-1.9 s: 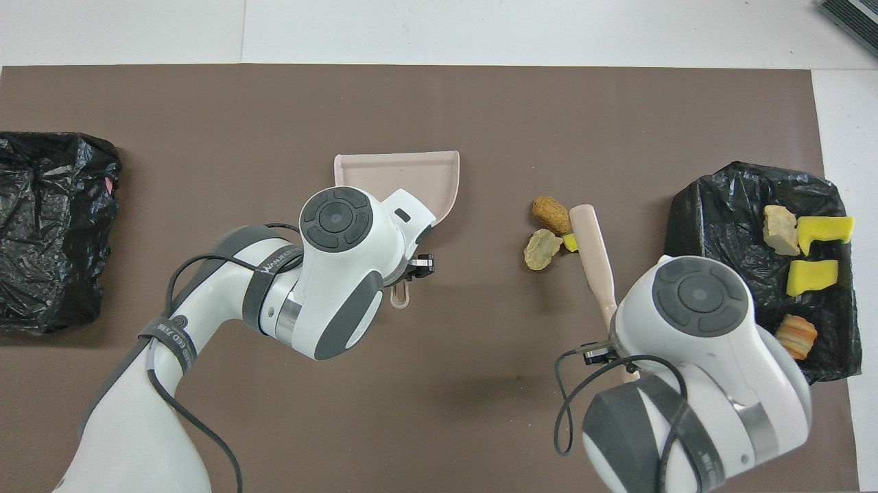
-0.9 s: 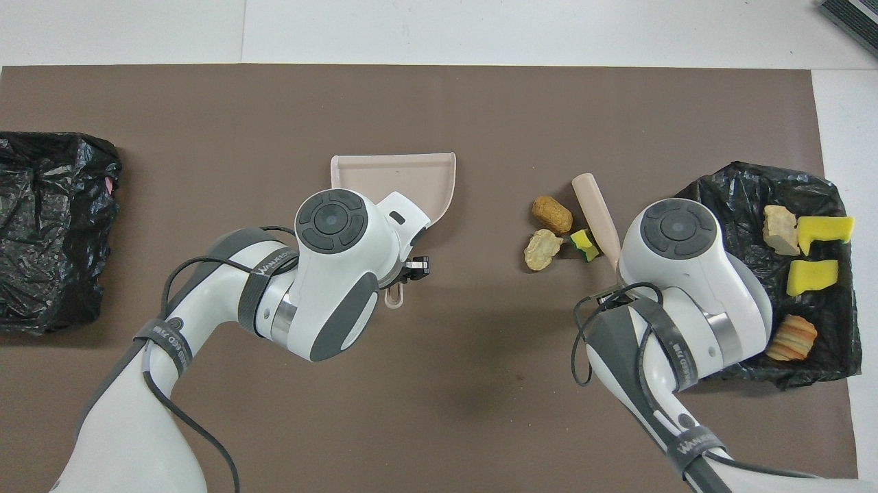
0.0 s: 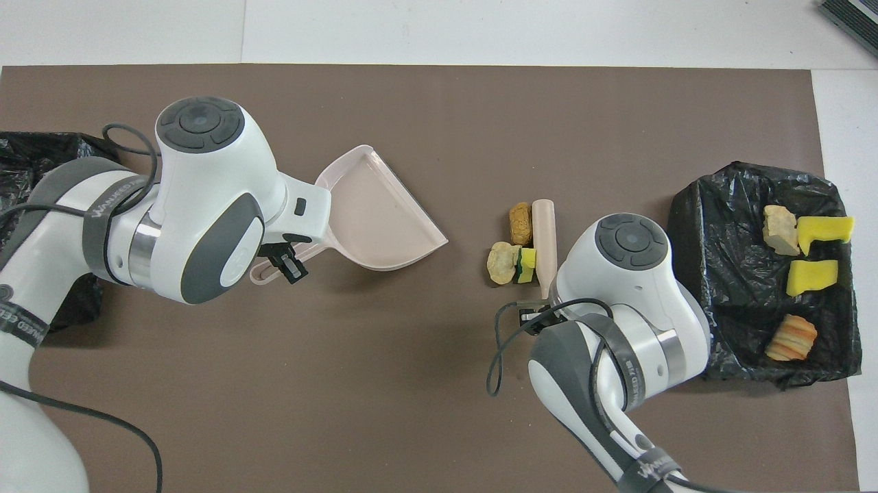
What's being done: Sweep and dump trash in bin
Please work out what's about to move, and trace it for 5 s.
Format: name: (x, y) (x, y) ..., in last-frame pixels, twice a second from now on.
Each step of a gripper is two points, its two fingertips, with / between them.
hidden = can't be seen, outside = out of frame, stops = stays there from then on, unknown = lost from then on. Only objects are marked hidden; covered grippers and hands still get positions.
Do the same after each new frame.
beige dustpan: (355, 218) (374, 249) (389, 260) (387, 266) (377, 263) (366, 239) (318, 209) (204, 193) (84, 225) (13, 265) (3, 240)
beige hand brush: (549, 286) (534, 293) (519, 301) (463, 319) (469, 310) (503, 310) (490, 342) (445, 388) (444, 397) (431, 396) (431, 385)
brown nugget: (521, 223) (498, 230) (475, 238) (415, 257) (412, 254) (386, 230) (338, 199) (231, 184) (113, 215) (4, 247) hidden
pale bread piece: (503, 262) (484, 270) (469, 279) (419, 300) (416, 295) (395, 267) (351, 238) (241, 228) (117, 263) (3, 306) hidden
yellow-green sponge piece: (525, 264) (508, 272) (490, 281) (434, 304) (430, 287) (412, 251) (367, 220) (259, 208) (134, 240) (14, 281) hidden
robot's left gripper: (288, 271)/(278, 256) (310, 291)/(303, 275) (321, 299)/(315, 282) (328, 295)/(324, 278) (319, 289)/(316, 272) (289, 270)/(286, 253) (216, 238)/(213, 220) (100, 224)/(99, 204) outside outside outside
robot's right gripper: (556, 332)/(542, 333) (551, 338)/(537, 340) (537, 346)/(523, 350) (481, 373)/(467, 376) (495, 369)/(479, 373) (525, 370)/(508, 374) (504, 415)/(487, 417) (456, 449)/(439, 450) (453, 456)/(437, 456) (440, 453)/(425, 453) (437, 443)/(422, 443)

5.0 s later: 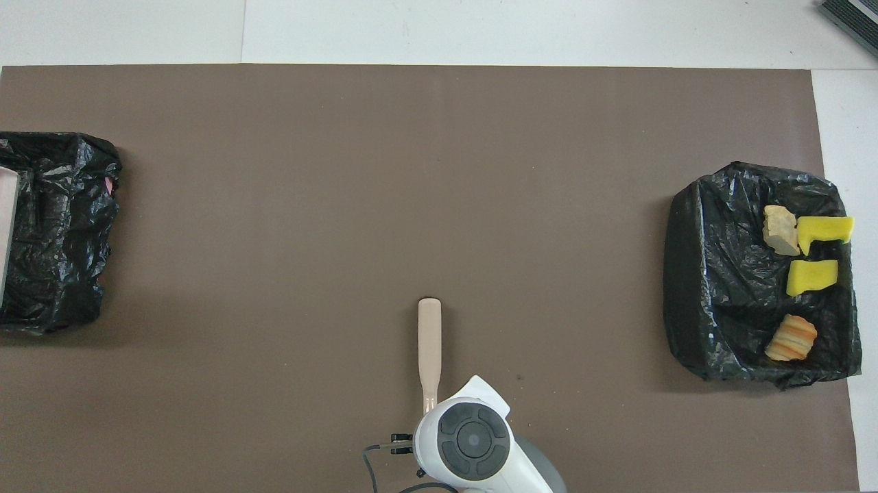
beige dustpan: (3, 240) hidden hidden (6, 201) (48, 193) (136, 179) (239, 167) (359, 184) (430, 197) (443, 204) (442, 205)
brown nugget: hidden (10, 211) (38, 212) (38, 212) hidden hidden hidden (38, 212) stops
robot's left gripper: outside outside outside outside outside (21, 240)/(11, 223) (176, 236)/(160, 225) (334, 257)/(316, 250) (422, 269)/(404, 265) (441, 264)/(422, 264) (434, 234)/(381, 238)
robot's right gripper: (437, 443)/(423, 443) (442, 440)/(420, 441) (469, 383)/(414, 386) (530, 312)/(473, 310) (609, 261)/(548, 258) (685, 238)/(619, 233) (831, 231)/(756, 223) outside/(849, 249) outside/(839, 255) outside/(833, 257) outside/(828, 256)

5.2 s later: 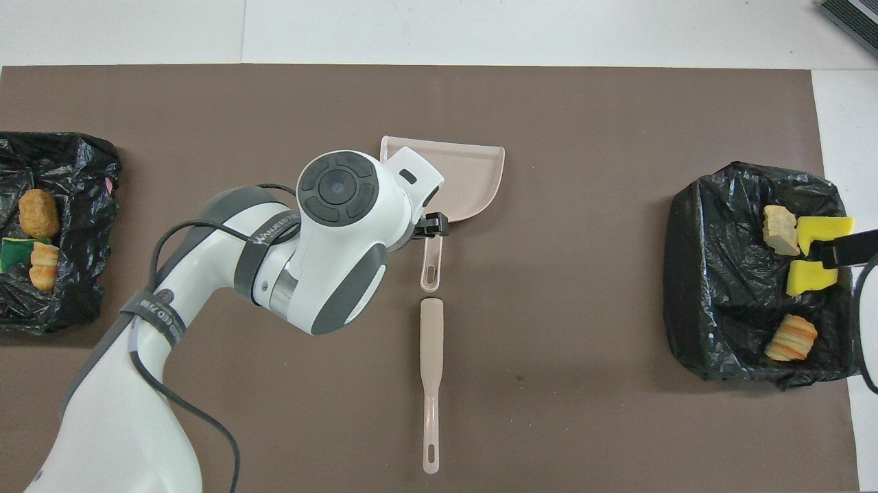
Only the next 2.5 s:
robot's left gripper: (416, 226)/(362, 231) (311, 207)/(255, 204) (220, 217)/(159, 207) (145, 236)/(75, 225) (110, 235)/(35, 230) (108, 236)/(32, 233)

